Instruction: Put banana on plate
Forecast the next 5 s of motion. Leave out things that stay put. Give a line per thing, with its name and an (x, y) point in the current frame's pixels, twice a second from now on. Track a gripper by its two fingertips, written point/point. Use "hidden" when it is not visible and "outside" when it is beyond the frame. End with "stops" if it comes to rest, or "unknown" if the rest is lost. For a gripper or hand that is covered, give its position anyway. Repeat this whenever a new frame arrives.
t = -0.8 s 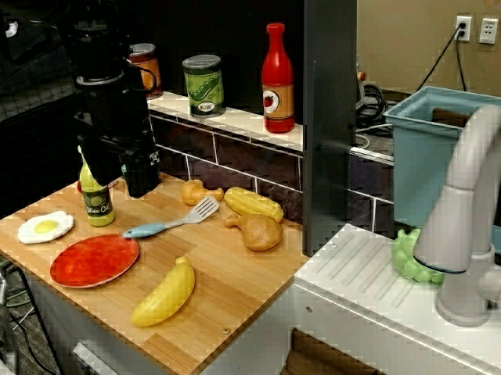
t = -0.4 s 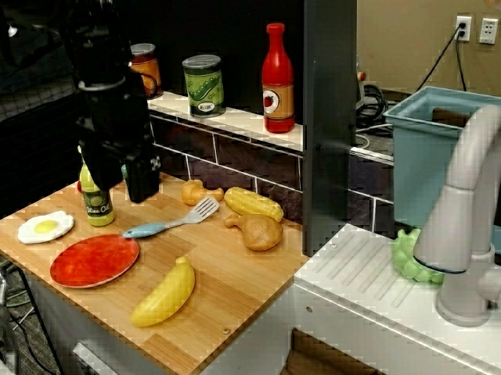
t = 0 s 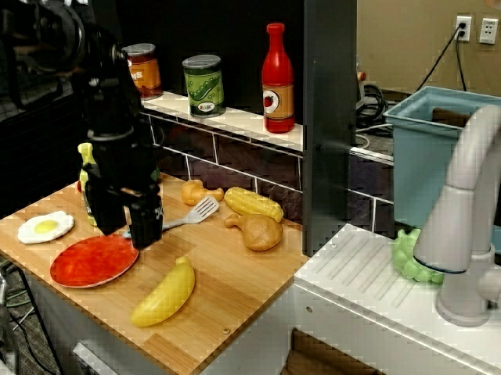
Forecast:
yellow toy banana: (166, 295) (166, 295) (166, 295) (162, 293) (149, 288) (148, 290) (131, 232) (92, 224) (68, 222) (69, 245) (77, 255)
black robot gripper: (108, 233)/(142, 247) (115, 260)/(150, 274) (124, 275)/(160, 288) (134, 275)/(171, 288) (133, 286)/(173, 300) (132, 289)/(165, 303) (120, 233)/(150, 245) (81, 225)/(109, 240) (56, 225)/(83, 241) (61, 246)/(86, 262) (67, 256)/(93, 273)

